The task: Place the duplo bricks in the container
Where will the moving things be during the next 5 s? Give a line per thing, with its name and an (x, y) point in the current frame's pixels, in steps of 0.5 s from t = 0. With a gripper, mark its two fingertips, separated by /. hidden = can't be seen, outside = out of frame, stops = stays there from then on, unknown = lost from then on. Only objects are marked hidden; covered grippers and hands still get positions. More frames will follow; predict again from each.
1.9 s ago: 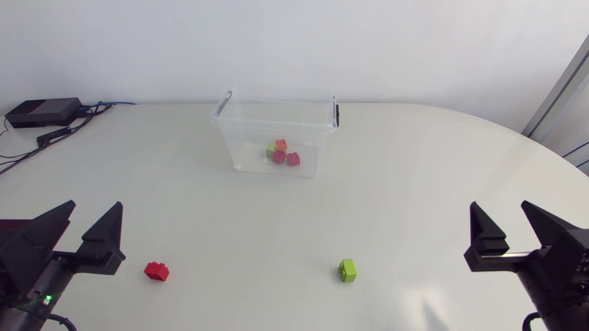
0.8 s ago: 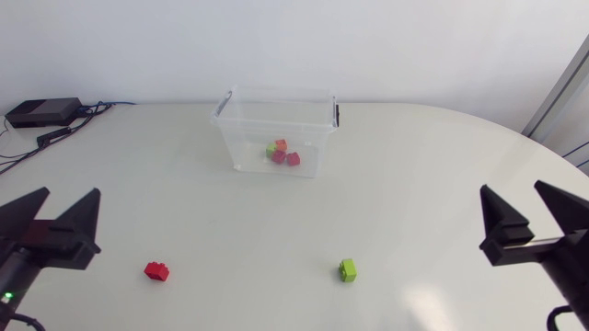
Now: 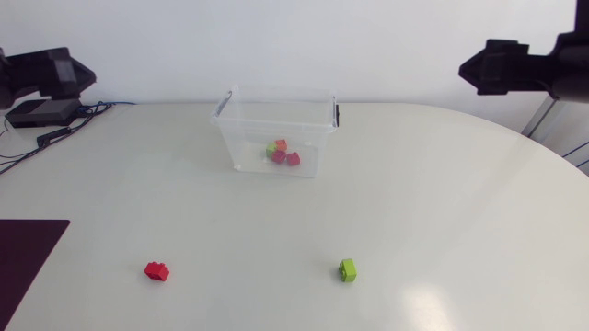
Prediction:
red duplo brick: (156, 271) (156, 271) (156, 271) (156, 271) (156, 271) (156, 271) (156, 271) (156, 271) (155, 271) (153, 269) (152, 259)
robot's left gripper: (51, 90)/(103, 85) (105, 112)/(146, 111) (123, 135)/(161, 136) (125, 171)/(162, 173) (121, 220)/(158, 224) (141, 254)/(178, 262) (138, 277)/(175, 285) (139, 274)/(174, 281) (147, 275)/(168, 279) (151, 273)/(164, 275) (149, 265)/(163, 267)
robot's right gripper: (451, 78)/(506, 79) (390, 104)/(434, 106) (362, 127)/(399, 133) (350, 179)/(388, 177) (344, 219)/(382, 211) (342, 245)/(379, 235) (330, 270)/(368, 257) (332, 277)/(369, 266) (336, 278)/(369, 267) (336, 276)/(366, 267) (349, 278)/(363, 273)

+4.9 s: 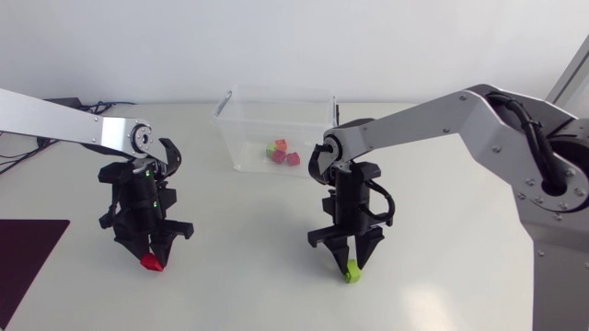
red duplo brick: (152, 262) (153, 247) (175, 191) (190, 131) (204, 85) (217, 68) (230, 80) (240, 110) (250, 139) (257, 157) (257, 157)
lime green duplo brick: (352, 271) (366, 260) (361, 200) (342, 144) (327, 96) (318, 81) (313, 97) (313, 120) (314, 142) (314, 155) (314, 155)
robot's left gripper: (149, 267)/(163, 269) (150, 254)/(164, 256) (172, 200)/(186, 202) (193, 139)/(206, 140) (203, 82)/(216, 82) (219, 77)/(231, 78) (230, 79)/(241, 79) (224, 87)/(253, 87) (196, 58)/(233, 57) (135, 62)/(181, 63) (81, 109)/(134, 114)
robot's right gripper: (345, 277)/(363, 272) (360, 267)/(369, 263) (354, 209)/(363, 206) (333, 140)/(342, 138) (316, 96)/(325, 94) (311, 77)/(320, 76) (306, 92)/(315, 91) (299, 94)/(328, 88) (316, 60)/(357, 53) (376, 73)/(425, 65) (428, 119)/(483, 111)

